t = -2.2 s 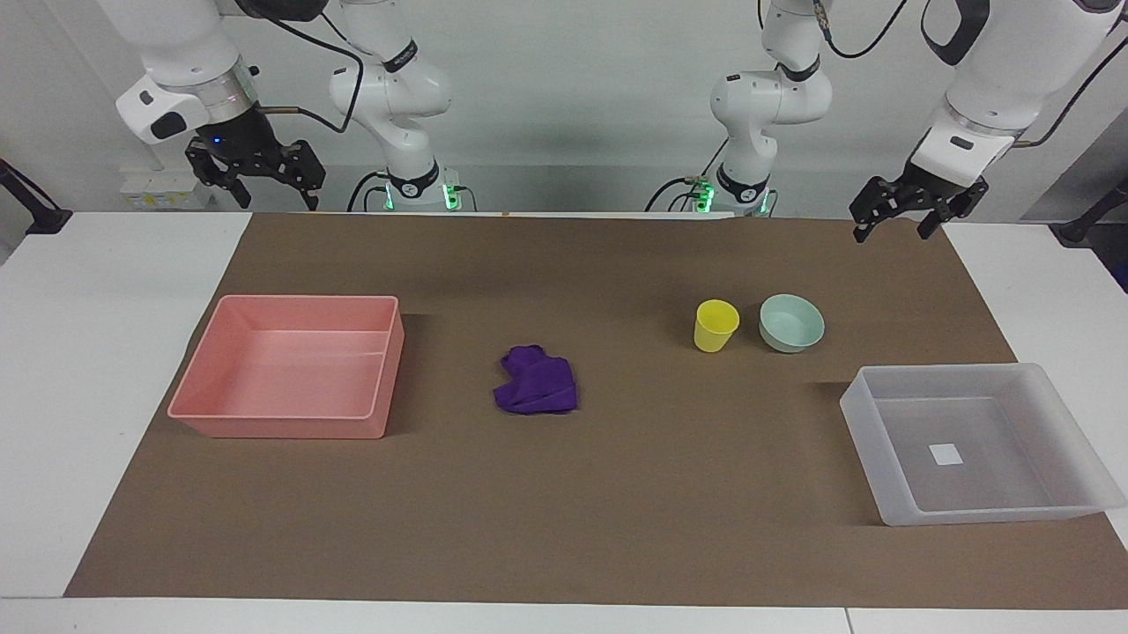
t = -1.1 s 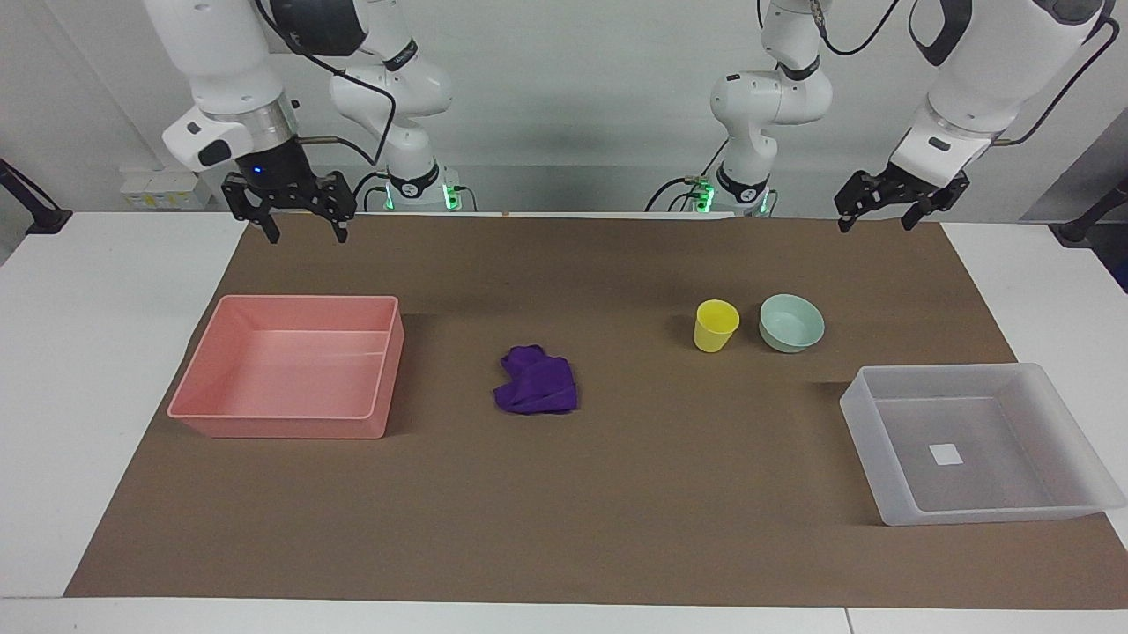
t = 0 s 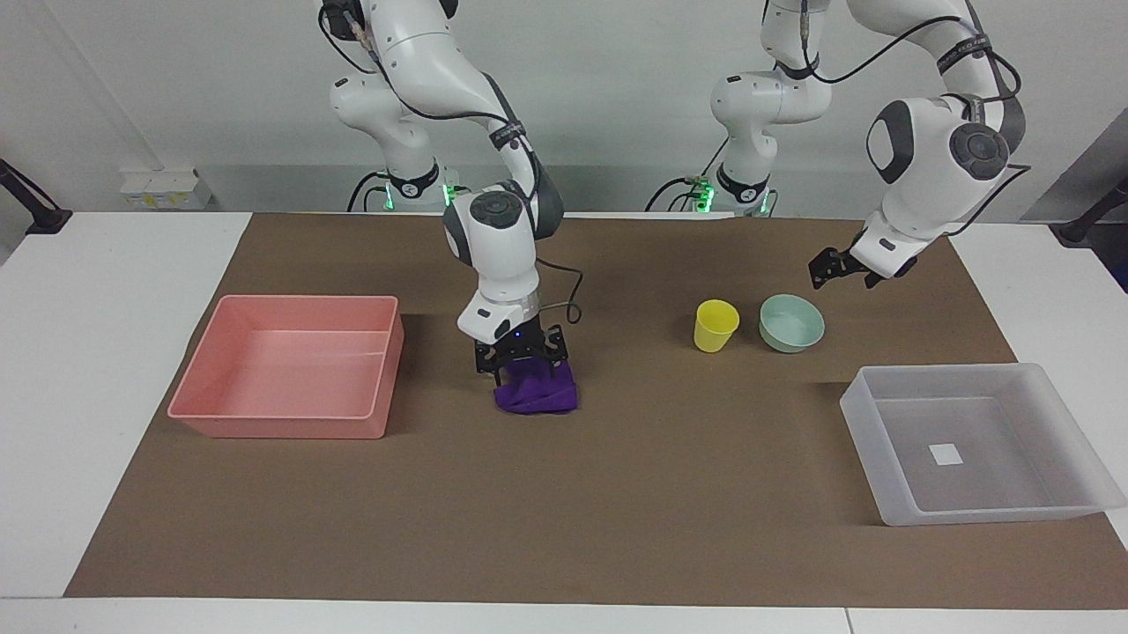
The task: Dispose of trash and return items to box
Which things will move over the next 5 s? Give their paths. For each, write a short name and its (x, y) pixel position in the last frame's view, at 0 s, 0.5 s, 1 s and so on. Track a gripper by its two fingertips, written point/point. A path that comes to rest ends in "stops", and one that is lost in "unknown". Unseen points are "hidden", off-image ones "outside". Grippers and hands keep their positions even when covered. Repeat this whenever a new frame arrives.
purple cloth: (536, 382) (532, 386) (517, 373) (432, 351) (350, 350) (312, 365) stops
pale green bowl: (791, 322) (791, 322) (791, 322) (786, 317) (803, 311) (846, 308) (935, 373) (962, 430) (947, 443) stops
robot's left gripper: (818, 286)/(867, 285) (800, 302)/(844, 300) (789, 313)/(821, 306) (801, 312)/(803, 312) (820, 297)/(821, 297) (875, 301)/(877, 301) (985, 365)/(987, 365) (991, 421)/(993, 421) (967, 430)/(996, 425) (957, 405)/(1010, 399) (857, 323)/(912, 328)
robot's right gripper: (501, 383)/(550, 375) (515, 391)/(541, 387) (516, 375)/(522, 374) (433, 333)/(439, 333) (301, 334)/(308, 334) (303, 359)/(309, 359) (289, 363)/(325, 362) (301, 339)/(356, 341) (278, 270)/(338, 275) (243, 208)/(307, 214) (247, 207)/(310, 212)

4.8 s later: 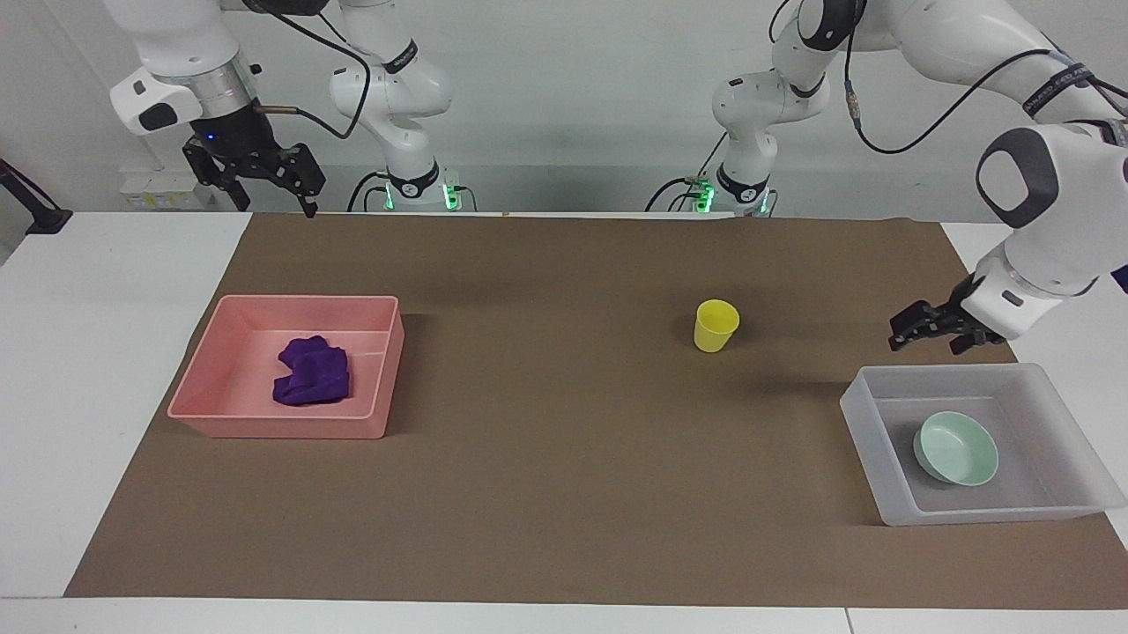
yellow cup: (716, 326) (716, 326) (716, 326) (714, 324) (726, 314) (797, 295) (931, 314) (974, 405) (958, 427) (955, 444) (969, 454)
robot's left gripper: (897, 345)/(954, 348) (774, 304)/(825, 315) (720, 303)/(768, 317) (727, 321)/(750, 327) (729, 322)/(731, 323) (812, 292)/(814, 292) (960, 304)/(962, 304) (1001, 398)/(1003, 398) (988, 423)/(990, 423) (979, 434)/(982, 434) (968, 429)/(1013, 426)

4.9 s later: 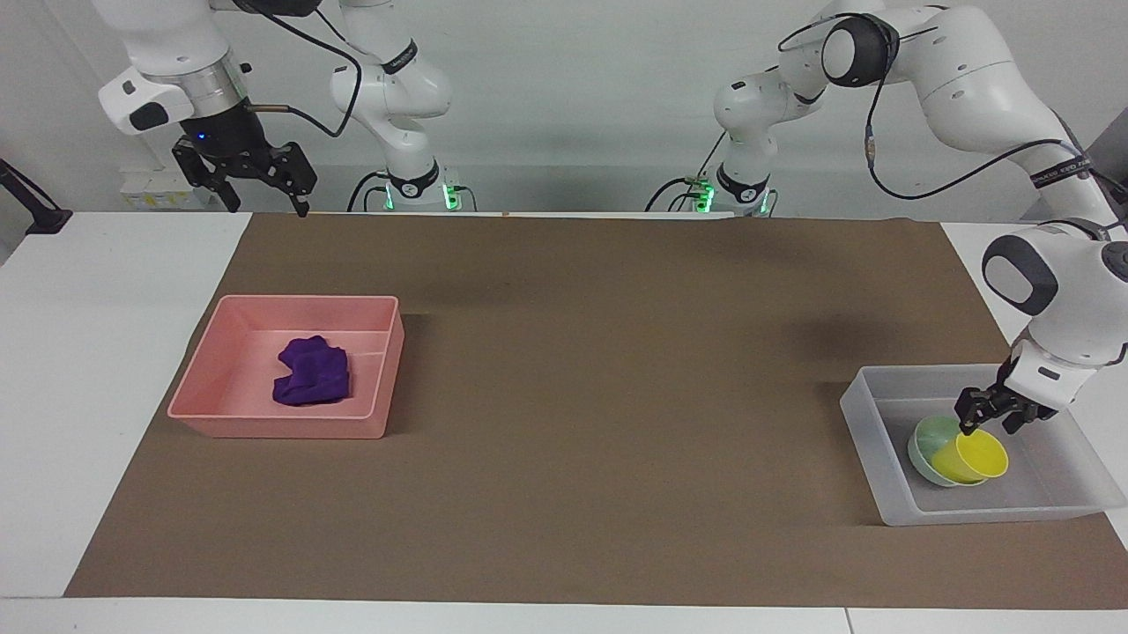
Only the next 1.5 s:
robot's left gripper: (971, 431)/(1008, 429) (958, 403)/(1014, 401) (916, 325)/(973, 323) (863, 256)/(926, 256)

